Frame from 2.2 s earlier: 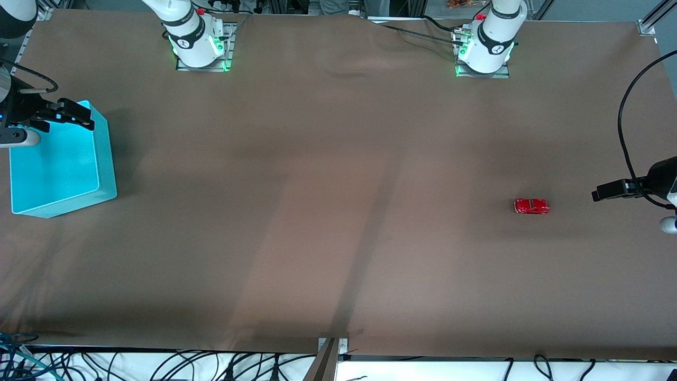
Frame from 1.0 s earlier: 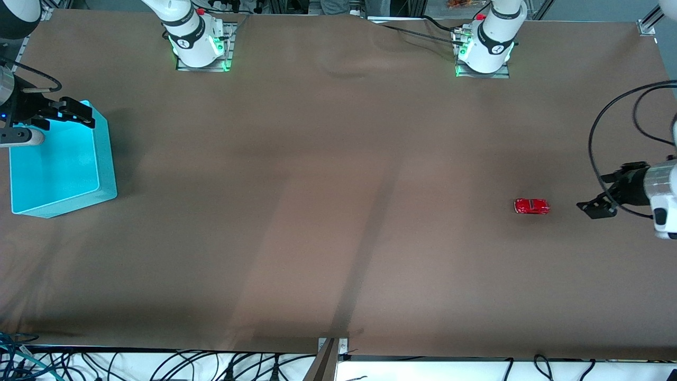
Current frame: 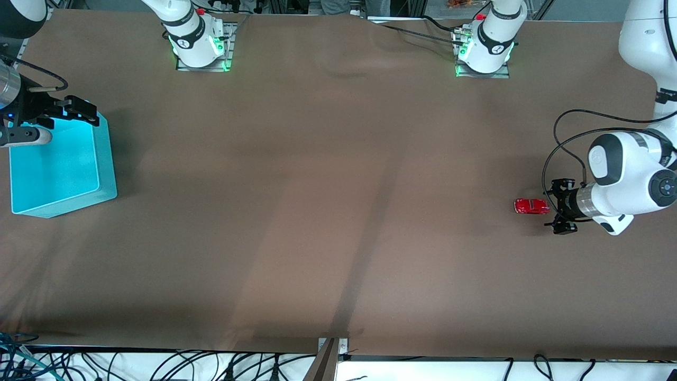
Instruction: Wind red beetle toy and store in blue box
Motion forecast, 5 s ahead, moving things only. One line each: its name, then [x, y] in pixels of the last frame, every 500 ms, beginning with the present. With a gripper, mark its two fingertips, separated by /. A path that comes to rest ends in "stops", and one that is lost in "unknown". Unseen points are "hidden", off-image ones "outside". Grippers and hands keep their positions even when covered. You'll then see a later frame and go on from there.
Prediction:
red beetle toy car: [532, 206] [532, 206] [532, 207] [526, 213] [491, 220] [474, 217] [477, 218] [492, 217] [506, 217] [522, 218] [532, 219]
right gripper: [546, 224]/[546, 192] [540, 224]/[539, 193] [537, 223]/[536, 197] [534, 221]/[531, 204] [500, 227]/[497, 210] [481, 226]/[479, 208] [484, 226]/[482, 208] [500, 225]/[498, 208] [514, 226]/[512, 209] [530, 227]/[528, 210] [541, 228]/[539, 211]

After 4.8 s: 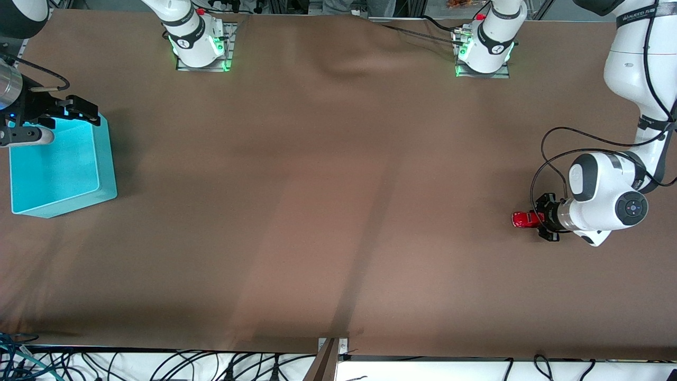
red beetle toy car: [529, 219] [537, 219] [543, 220] [548, 220] [551, 220] [491, 215] [357, 199] [214, 184] [134, 178] stops
right gripper: [537, 228]/[535, 211] [546, 228]/[544, 211] [551, 229]/[550, 212] [556, 229]/[555, 212] [560, 230]/[559, 212] [557, 238]/[556, 208] [561, 240]/[560, 209] [566, 241]/[567, 208] [571, 243]/[573, 210] [589, 247]/[594, 210] [608, 247]/[616, 210]

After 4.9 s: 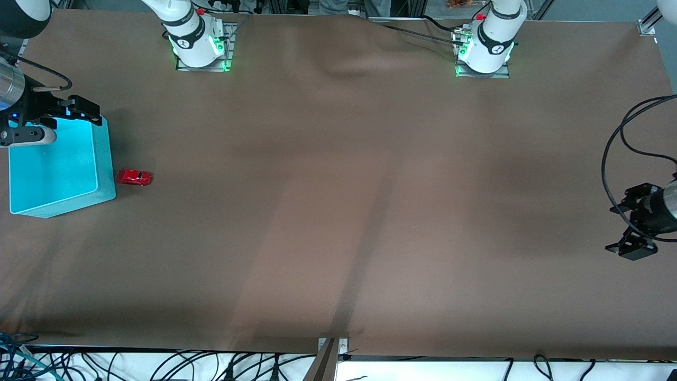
left gripper: [102, 123]/[98, 108] [104, 125]/[100, 109] [113, 137]/[110, 124] [124, 152]/[121, 140] [128, 164]/[127, 153] [129, 170]/[129, 162] [126, 177]/[128, 169] [126, 184]/[126, 174] [129, 189]/[124, 170] [130, 193]/[124, 168] [133, 194]/[127, 169]
right gripper: [606, 248]/[611, 210] [617, 243]/[634, 212] [604, 223]/[609, 228] [605, 211]/[609, 203] [604, 208]/[608, 197] stops

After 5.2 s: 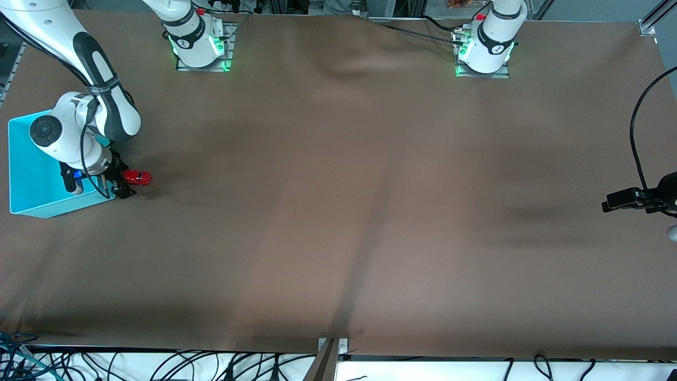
red beetle toy car: [134, 178] [137, 182] [137, 182] [141, 178] [138, 168] [124, 155] [97, 142] [69, 131] [52, 128] [51, 136] [59, 140]
left gripper: [134, 194]/[128, 169] [133, 188]/[130, 175] [133, 188]/[130, 175] [135, 186]/[131, 172] [133, 177]/[128, 165] [121, 165]/[117, 155] [99, 150]/[97, 143] [77, 138]/[75, 130] [62, 133]/[60, 124] [61, 139]/[60, 129] [69, 142]/[69, 133]

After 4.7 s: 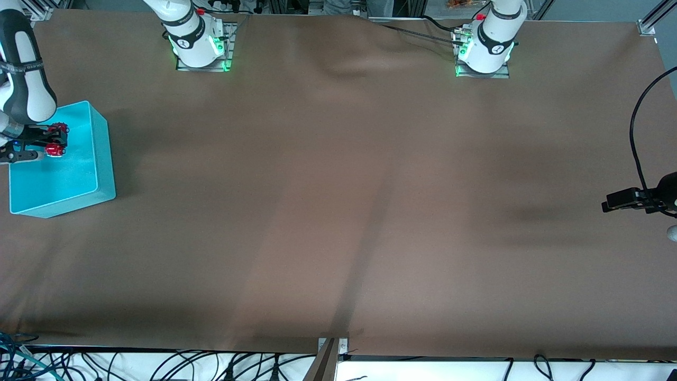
red beetle toy car: [56, 140] [61, 141] [67, 144] [71, 146] stops
left gripper: [67, 142]/[66, 132] [71, 143]/[71, 133] [75, 145]/[75, 135] [80, 148]/[80, 135] [81, 149]/[81, 136] [70, 140]/[68, 131] [63, 130]/[59, 119] [47, 114]/[40, 101] [32, 98]/[22, 83] [43, 96]/[34, 81] [88, 103]/[82, 89]

